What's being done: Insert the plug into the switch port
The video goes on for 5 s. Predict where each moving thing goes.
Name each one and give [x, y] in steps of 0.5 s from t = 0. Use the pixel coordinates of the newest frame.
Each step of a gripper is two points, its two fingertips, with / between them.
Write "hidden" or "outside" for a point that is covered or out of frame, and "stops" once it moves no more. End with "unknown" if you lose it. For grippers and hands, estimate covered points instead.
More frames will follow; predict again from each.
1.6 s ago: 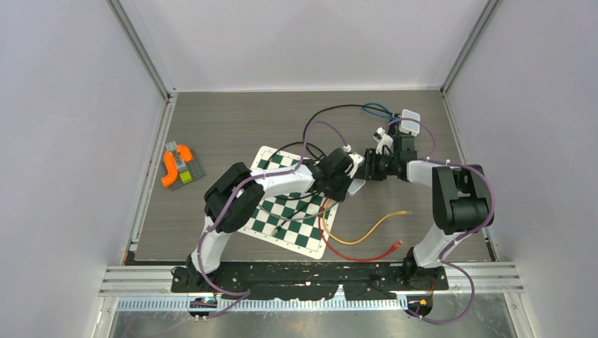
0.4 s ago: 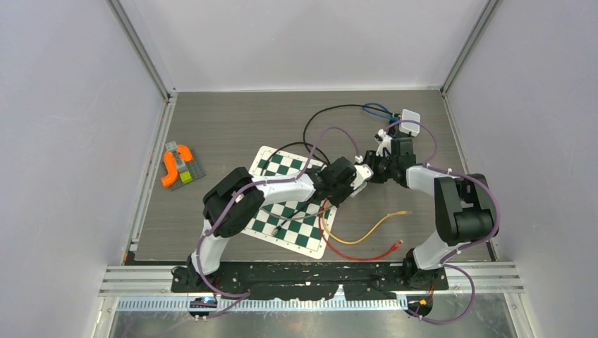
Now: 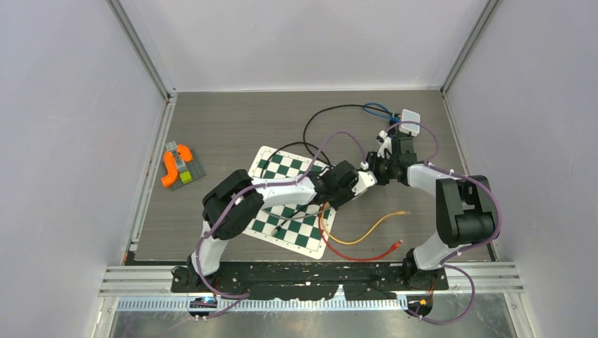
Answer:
yellow network cable: [358, 227] [350, 229] [343, 231] stops
red network cable: [350, 238] [344, 240] [337, 242] stops
grey network cable: [293, 210] [286, 207] [279, 205] stops
robot's left gripper: [342, 198]/[344, 201] [341, 184]/[346, 196] [327, 204]/[329, 214] [328, 205]/[329, 209] [327, 207]/[328, 212] [328, 208]/[329, 209] stops
robot's right gripper: [355, 182]/[362, 183] [357, 199]/[364, 201] [358, 200]/[365, 202] [358, 197]/[365, 199] [359, 197]/[365, 199] [359, 198]/[366, 200] [358, 194]/[366, 196] [357, 187]/[367, 188] [354, 188]/[363, 190] stops

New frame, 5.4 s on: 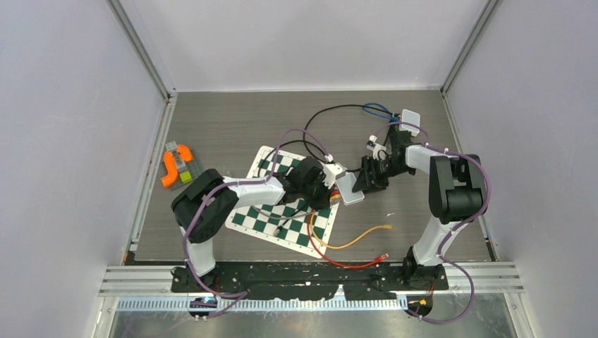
small white network switch: [350, 190] [350, 190] [350, 190] [349, 190] [348, 189] [345, 189] [343, 188] [341, 188] [346, 184] [353, 179] [361, 174]
yellow network cable: [342, 232] [342, 232] [342, 232] [342, 232] [342, 231] [340, 230] [339, 230] [341, 230] [348, 226] [357, 221] [365, 217]
red network cable: [336, 242] [336, 242] [336, 242] [336, 242] [336, 242] [333, 241] [332, 240] [335, 240] [343, 236] [351, 231] [360, 226]
grey network cable: [279, 207] [279, 207] [279, 207] [279, 207] [279, 207] [277, 207] [276, 208] [278, 209] [282, 207] [286, 204] [291, 201]
robot's left gripper: [328, 205]/[329, 205] [328, 206]/[329, 207] [329, 207]/[329, 207] [329, 206]/[329, 207] [329, 206]/[329, 206] [326, 205]/[326, 206] [324, 203]/[325, 204] [327, 206]/[327, 206] [331, 203]/[332, 204] [342, 190]/[343, 190] [349, 178]/[357, 187]
robot's right gripper: [353, 191]/[360, 192] [353, 191]/[360, 192] [353, 190]/[360, 192] [352, 191]/[359, 193] [353, 191]/[358, 193] [349, 191]/[354, 192] [347, 190]/[352, 191] [345, 187]/[349, 187] [350, 184]/[354, 184] [363, 172]/[368, 173] [369, 166]/[377, 169]

